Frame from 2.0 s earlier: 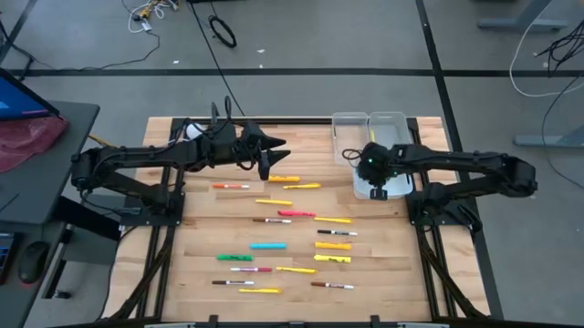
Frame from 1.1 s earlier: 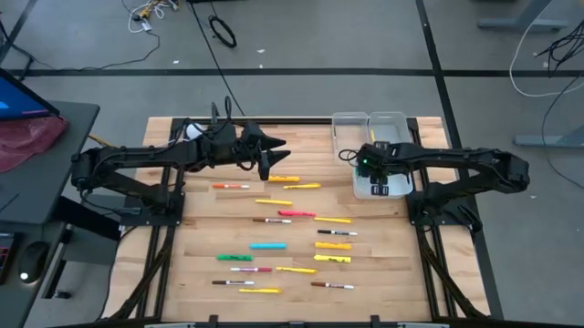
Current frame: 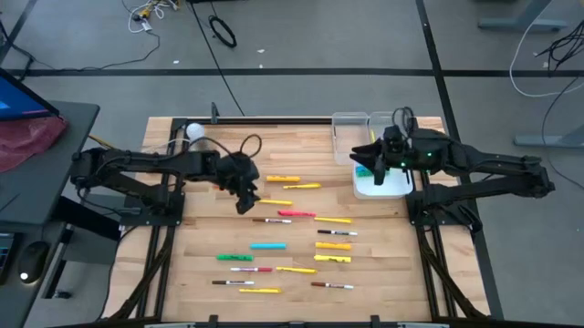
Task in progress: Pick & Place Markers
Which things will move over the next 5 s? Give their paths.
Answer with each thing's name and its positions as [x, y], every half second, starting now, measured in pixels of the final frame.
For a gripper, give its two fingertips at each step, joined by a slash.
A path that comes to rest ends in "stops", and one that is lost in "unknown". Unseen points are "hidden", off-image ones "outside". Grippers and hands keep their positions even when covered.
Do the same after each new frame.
brown-capped white marker: [272, 220] [272, 220] [272, 219] [275, 222] [288, 204] [304, 176] [306, 177] [320, 163] [341, 139] stops
robot's left gripper: [257, 192]/[260, 201] [255, 213]/[254, 223] [257, 216]/[257, 221] [258, 227]/[258, 228] [276, 197]/[276, 199] [290, 182]/[290, 183] [290, 181]/[291, 182] [289, 165]/[293, 167] [287, 145]/[293, 149] stops
robot's right gripper: [350, 155]/[352, 149] [350, 152]/[352, 147] [351, 150]/[353, 145] [350, 150]/[352, 146] [331, 179]/[332, 171] [309, 179]/[308, 164] [307, 183]/[306, 177] [322, 178]/[323, 177] [346, 144]/[347, 144] [344, 143]/[345, 143] [340, 140]/[344, 142]

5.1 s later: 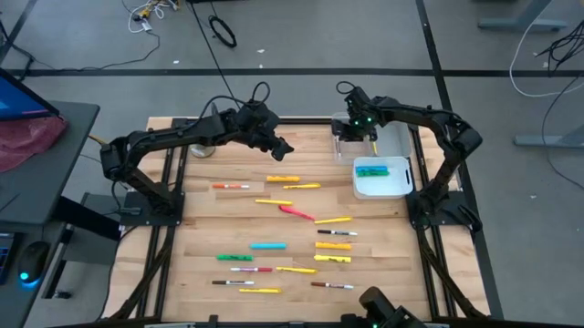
slim yellow highlighter: [333, 220] [333, 220] [333, 220] [333, 220] [333, 220] [333, 219] [345, 196] [359, 168] [371, 144] [377, 141] [380, 139]
robot's left gripper: [287, 146]/[293, 150] [289, 152]/[295, 157] [283, 175]/[287, 181] [279, 184]/[283, 192] [261, 195]/[263, 203] [255, 196]/[258, 205] [256, 191]/[258, 201] [265, 174]/[267, 183] [265, 159]/[268, 168] [260, 137]/[266, 143] [256, 117]/[262, 121]
robot's right gripper: [339, 140]/[345, 141] [341, 129]/[347, 127] [338, 167]/[340, 160] [334, 215]/[334, 207] [334, 225]/[332, 216] [337, 221]/[336, 216] [338, 219]/[338, 217] [340, 187]/[342, 187] [374, 142]/[375, 142] [378, 140]/[379, 140] [380, 141]/[381, 141]

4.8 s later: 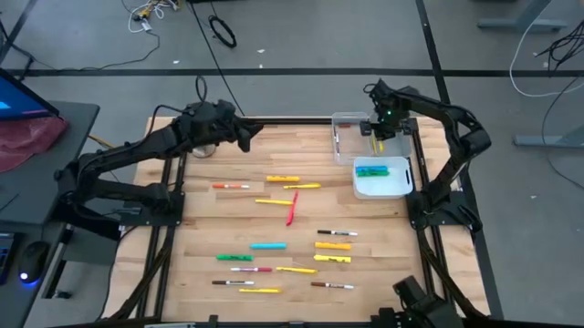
thick orange highlighter: [333, 246] [333, 246] [333, 246] [333, 246] [333, 246] [333, 246] [333, 246] [333, 247] [333, 247] [335, 236] [354, 209]
robot's left gripper: [258, 121]/[264, 126] [257, 118]/[263, 123] [260, 123]/[265, 128] [263, 128]/[267, 134] [270, 153]/[271, 160] [272, 180]/[273, 188] [267, 210]/[268, 216] [263, 215]/[264, 219] [263, 215]/[264, 219] [263, 205]/[265, 210] [268, 165]/[271, 170]
robot's right gripper: [379, 140]/[380, 140] [380, 141]/[383, 141] [376, 133]/[383, 132] [357, 144]/[361, 142] [347, 205]/[348, 204] [350, 251]/[351, 243] [341, 265]/[341, 252] [336, 253]/[336, 243] [335, 252]/[335, 246] [334, 252]/[335, 249] [356, 199]/[358, 198]

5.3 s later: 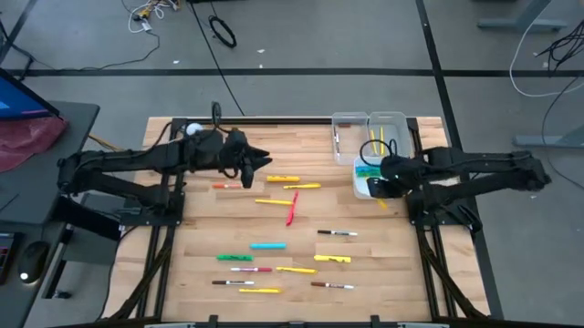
thick orange highlighter: [376, 194] [381, 193] [373, 185] stops
black-capped white marker: [338, 232] [338, 232] [338, 232] [338, 232] [338, 232] [338, 232] [338, 232] [338, 232] [335, 228] [331, 223] [327, 211]
robot's left gripper: [270, 154]/[272, 159] [267, 144]/[270, 149] [263, 130]/[266, 134] [263, 127]/[266, 132] [265, 131]/[267, 136] [266, 140]/[268, 145] [265, 148]/[266, 153] stops
robot's right gripper: [376, 196]/[379, 196] [382, 196]/[384, 194] [378, 185]/[379, 183] [372, 182]/[375, 175] [362, 178]/[368, 172] [332, 226]/[335, 221] [336, 257]/[338, 244] [332, 261]/[333, 248] [335, 237]/[338, 226] [338, 233]/[338, 231] [313, 215]/[314, 214]

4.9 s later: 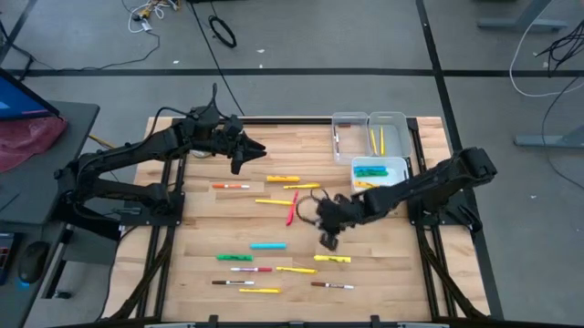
black-capped white marker: [328, 220] [340, 162] [350, 139] [348, 142] [343, 143] stops
robot's left gripper: [265, 149]/[266, 154] [266, 146]/[267, 151] [266, 136]/[268, 142] [266, 133]/[268, 138] [266, 133]/[268, 138] [267, 138]/[269, 143] [265, 140]/[267, 144] [253, 152]/[257, 156] [264, 184]/[265, 190] [265, 198]/[265, 204] [266, 203]/[266, 205]
robot's right gripper: [318, 227]/[319, 225] [334, 149]/[335, 148] [347, 140]/[348, 140] [344, 142]/[345, 142] [340, 141]/[347, 141] [337, 128]/[346, 127] [336, 171]/[342, 165] [345, 192]/[350, 187] stops

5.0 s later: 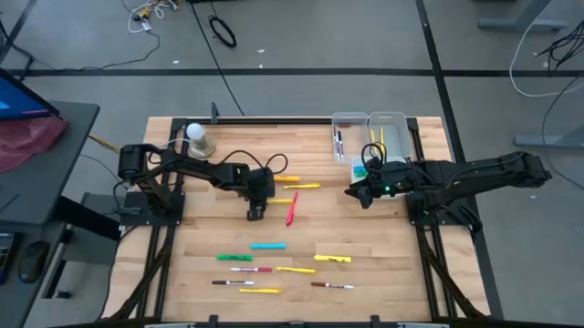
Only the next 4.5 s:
slim yellow highlighter: [274, 200] [288, 186] [296, 163] [298, 154] [298, 154] [301, 154] [337, 144] [379, 135] [393, 134] [385, 137]
robot's left gripper: [266, 203]/[266, 205] [281, 191]/[281, 192] [294, 165]/[295, 166] [294, 164]/[295, 165] [294, 164]/[295, 166] [294, 163]/[295, 168] [288, 171]/[291, 178] stops
robot's right gripper: [345, 192]/[350, 187] [334, 185]/[336, 178] [309, 168]/[311, 157] [293, 163]/[295, 152] [294, 155]/[295, 153] [296, 154]/[296, 152] [327, 145]/[328, 143] [383, 135]/[385, 135] [392, 131]/[394, 130] [383, 130]/[384, 130]

